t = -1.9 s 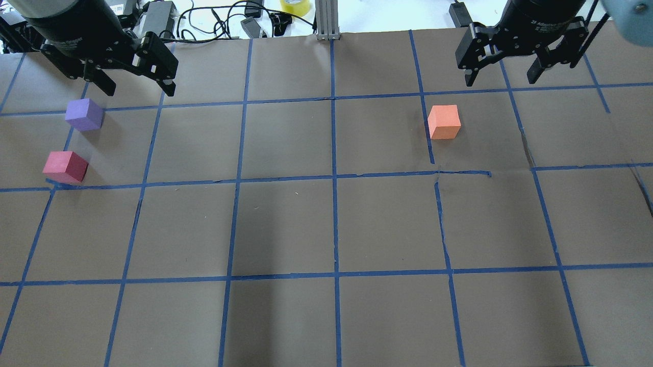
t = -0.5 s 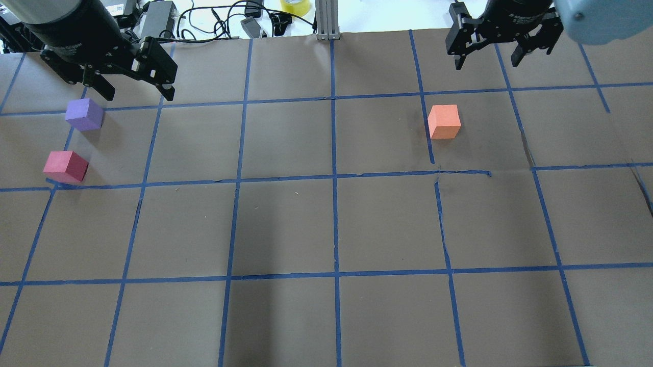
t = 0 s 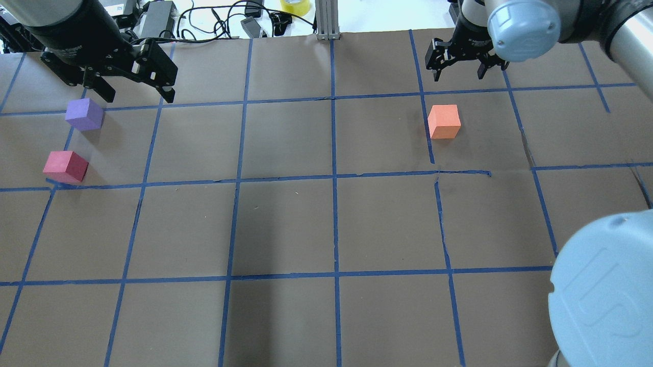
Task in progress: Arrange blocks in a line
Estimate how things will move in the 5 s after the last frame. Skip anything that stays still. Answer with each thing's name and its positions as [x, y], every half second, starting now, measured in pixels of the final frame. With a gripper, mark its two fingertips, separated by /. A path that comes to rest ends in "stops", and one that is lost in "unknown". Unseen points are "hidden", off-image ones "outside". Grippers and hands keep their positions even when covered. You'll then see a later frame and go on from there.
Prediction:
orange block: [444, 121] [444, 121] [444, 121] [441, 121] [416, 118] [361, 112] [323, 116] [322, 123] [324, 128] stops
robot's right gripper: [439, 79]/[477, 78] [430, 100]/[466, 99] [428, 115]/[463, 114] [429, 124]/[459, 123] [414, 118]/[435, 118] [353, 108]/[375, 108] [310, 119]/[331, 120] [308, 128]/[328, 128] [316, 131]/[336, 130] stops

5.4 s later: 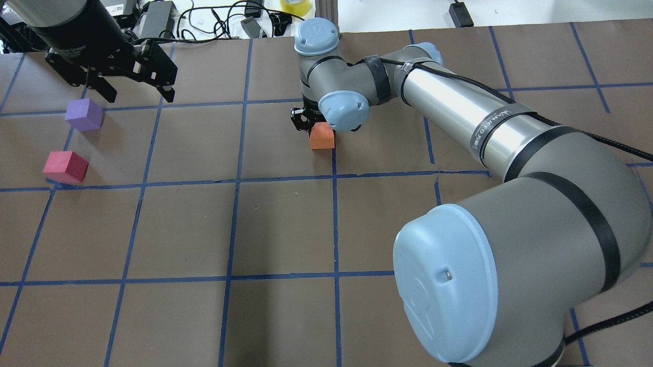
orange block: [321, 133] [321, 133] [321, 133] [321, 133] [321, 133] [321, 133] [321, 133] [321, 133] [321, 131] [303, 122] [212, 110]
robot's left gripper: [118, 99]/[171, 98] [115, 99]/[169, 97] [137, 90]/[185, 85] [203, 92]/[243, 85] [270, 107]/[307, 99] [297, 121]/[332, 113] [305, 127]/[339, 120] [304, 132]/[337, 127] [309, 134]/[334, 131] [296, 123]/[315, 121] [205, 112]/[226, 111]
robot's right gripper: [314, 135]/[334, 134] [306, 129]/[339, 128] [324, 98]/[361, 99] [416, 63]/[464, 64] [466, 76]/[521, 72] [468, 88]/[523, 84] stops

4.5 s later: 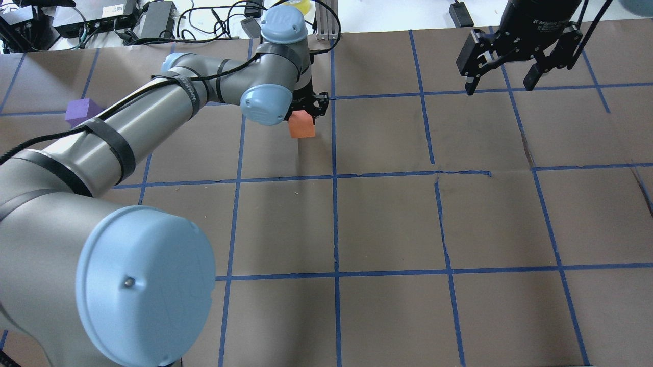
orange block: [301, 121] [206, 109] [110, 113] [64, 121] [66, 125] [71, 128] [76, 132] [77, 135] stops
robot's left gripper: [291, 123]/[310, 121] [200, 111]/[220, 110] [100, 113]/[122, 111] [58, 123]/[80, 121] [60, 127]/[80, 125] [65, 129]/[84, 128] [71, 133]/[90, 132] [72, 137]/[90, 137] [69, 139]/[87, 139] [73, 140]/[91, 139] [75, 141]/[92, 140]

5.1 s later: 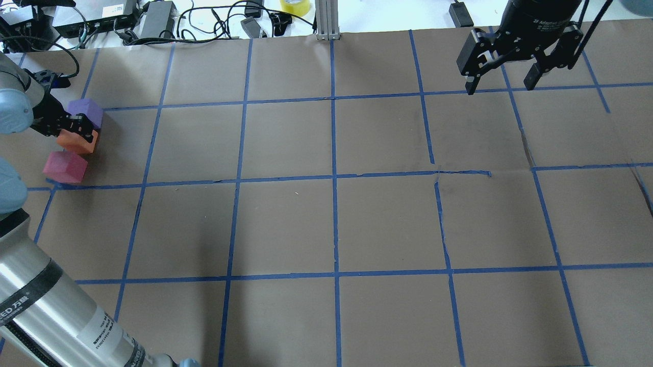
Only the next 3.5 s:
robot's left gripper: [75, 141]/[92, 141] [74, 143]/[93, 142] [53, 136]/[86, 135] [11, 126]/[51, 125] [61, 116]/[110, 113] [167, 104]/[218, 103] [190, 107]/[243, 107] [149, 116]/[203, 112]

